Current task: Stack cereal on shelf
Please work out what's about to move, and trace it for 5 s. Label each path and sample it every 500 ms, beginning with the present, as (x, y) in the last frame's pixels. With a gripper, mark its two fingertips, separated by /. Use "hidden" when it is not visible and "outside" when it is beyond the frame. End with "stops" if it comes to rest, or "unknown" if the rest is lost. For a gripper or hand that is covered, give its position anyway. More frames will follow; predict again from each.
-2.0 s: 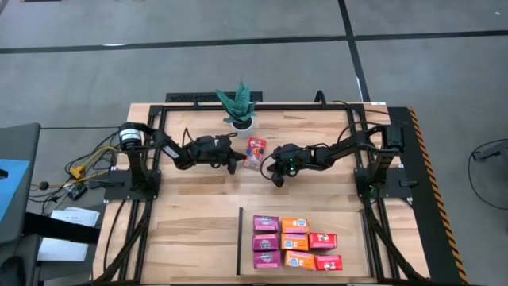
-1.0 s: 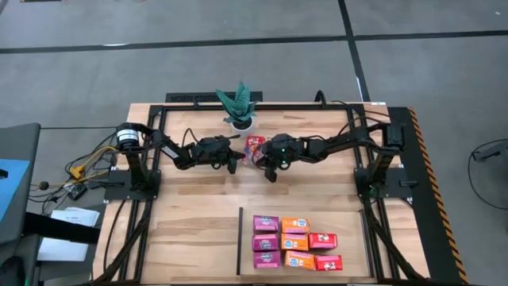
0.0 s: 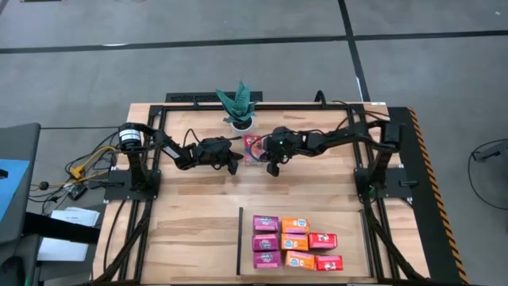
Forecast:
red cereal box: (253, 149) (258, 143) (258, 141) (258, 141) (259, 141) (261, 140) stops
robot's left gripper: (242, 158)/(242, 158) (242, 158)/(242, 158) (244, 156)/(244, 156) (244, 154)/(246, 155) (245, 148)/(249, 152) (253, 147)/(257, 150) (259, 159)/(261, 162) (258, 156)/(259, 158) (260, 152)/(260, 152) (267, 162)/(267, 162) (246, 170)/(246, 170)
robot's right gripper: (260, 157)/(260, 156) (267, 154)/(267, 153) (267, 150)/(267, 149) (261, 144)/(261, 132) (264, 146)/(263, 132) (265, 147)/(266, 134) (262, 144)/(269, 134) (263, 144)/(270, 134) (264, 142)/(271, 133) stops

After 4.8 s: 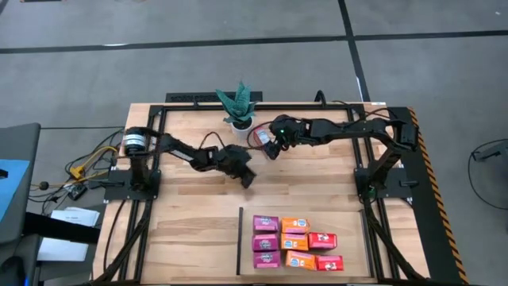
red cereal box: (264, 139) (264, 140) (262, 141) (260, 142) (281, 155) (308, 170) (320, 193) (319, 208) (318, 213) stops
robot's left gripper: (258, 174)/(258, 174) (231, 162)/(231, 162) (219, 155)/(219, 155) (218, 156)/(218, 156) (218, 156)/(218, 156) (221, 154)/(221, 154) (223, 152)/(223, 152) (224, 151)/(224, 151) (238, 150)/(239, 153) (281, 163)/(281, 171) (298, 177)/(297, 185)
robot's right gripper: (265, 145)/(274, 135) (261, 142)/(271, 131) (259, 147)/(270, 136) (259, 143)/(264, 138) (266, 140)/(269, 136) (308, 168)/(309, 163) (334, 200)/(335, 194) (327, 212)/(328, 207) (327, 216)/(328, 208) (329, 220)/(329, 212) (329, 220)/(329, 213)

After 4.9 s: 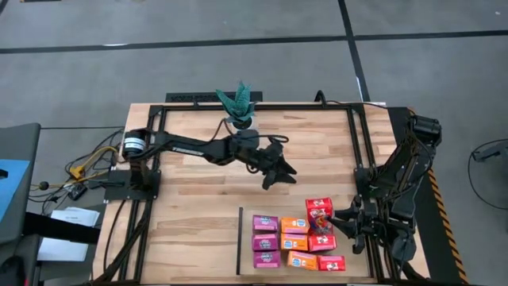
red cereal box: (320, 216) (320, 217) (321, 217) (323, 218) (321, 213) (317, 199) (314, 195) stops
robot's left gripper: (296, 173)/(295, 181) (299, 182)/(298, 190) (300, 181)/(300, 189) (310, 190)/(309, 198) (311, 189)/(309, 198) (281, 149)/(281, 158) (254, 121)/(254, 123) (252, 112)/(252, 112) (253, 125)/(253, 125) (259, 167)/(259, 167) (256, 132)/(258, 138)
robot's right gripper: (329, 220)/(329, 213) (329, 221)/(330, 209) (330, 222)/(331, 210) (331, 222)/(331, 210) (343, 216)/(341, 203) (363, 218)/(358, 209) (358, 165)/(358, 163) (379, 121)/(375, 116) (410, 139)/(395, 125) (372, 206)/(367, 192) (346, 200)/(347, 184)

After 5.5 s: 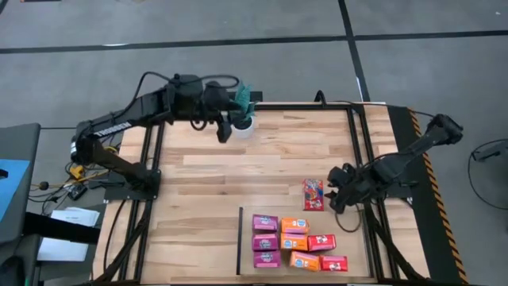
red cereal box: (314, 195) (314, 195) (314, 195) (307, 186) (304, 183) (304, 183) (301, 183) (297, 184) (294, 184) (293, 184) (292, 176)
robot's left gripper: (243, 108)/(246, 117) (231, 83)/(234, 90) (227, 80)/(230, 86) (226, 80)/(229, 87) (231, 89)/(234, 95) (246, 115)/(246, 115) (249, 127)/(249, 127) stops
robot's right gripper: (325, 196)/(329, 186) (325, 190)/(329, 183) (320, 185)/(320, 184) (310, 177)/(310, 177) (298, 156)/(298, 156) (311, 174)/(312, 174) (310, 177)/(311, 177) (306, 178)/(306, 177) (301, 175)/(301, 175) (297, 178)/(298, 177) (304, 172)/(304, 171)

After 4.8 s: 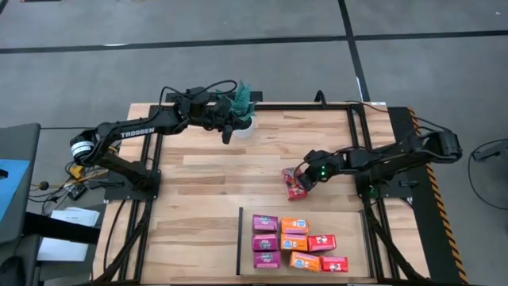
red cereal box: (294, 184) (289, 165) (287, 160) (295, 156) (299, 154) (300, 153) (299, 153) (305, 156) (315, 160) (326, 164) (339, 167)
robot's left gripper: (249, 125)/(249, 125) (247, 124)/(247, 124) (251, 125)/(251, 125) (266, 144)/(266, 144) (270, 146)/(270, 146) (271, 152)/(272, 154) (269, 155)/(270, 160) (267, 159)/(269, 164) (267, 158)/(269, 164) (272, 158)/(273, 162) (281, 153)/(278, 156)
robot's right gripper: (302, 177)/(302, 177) (298, 160)/(298, 160) (293, 157)/(294, 156) (301, 162)/(301, 162) (302, 161)/(303, 160) (294, 165)/(294, 164) (298, 161)/(294, 148) (298, 160)/(293, 147) (298, 157)/(296, 152) (313, 157)/(313, 153) (344, 161)/(342, 157)

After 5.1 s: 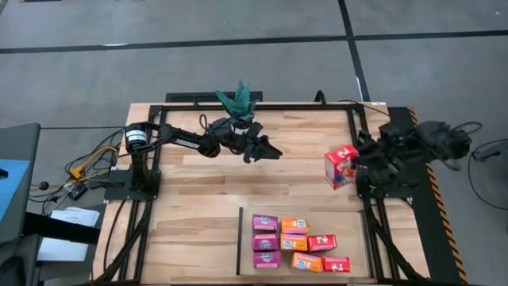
red cereal box: (341, 167) (337, 187) (339, 169) (333, 190) (327, 205) (325, 215) (325, 215) (326, 215) stops
robot's left gripper: (282, 154)/(279, 157) (284, 156)/(279, 158) (285, 159)/(276, 161) (283, 167)/(273, 167) (284, 167)/(274, 167) (284, 167)/(275, 168) (284, 168)/(275, 168) (288, 170)/(281, 172) (293, 167)/(287, 170) (307, 169)/(304, 177) (315, 188)/(313, 194)
robot's right gripper: (348, 161)/(345, 157) (344, 183)/(340, 177) (348, 171)/(348, 165) (342, 190)/(342, 184) (333, 206)/(334, 201) (331, 216)/(332, 211) (331, 224)/(331, 215) (334, 229)/(334, 218) (336, 226)/(336, 217) (333, 227)/(334, 218) (333, 230)/(333, 220)

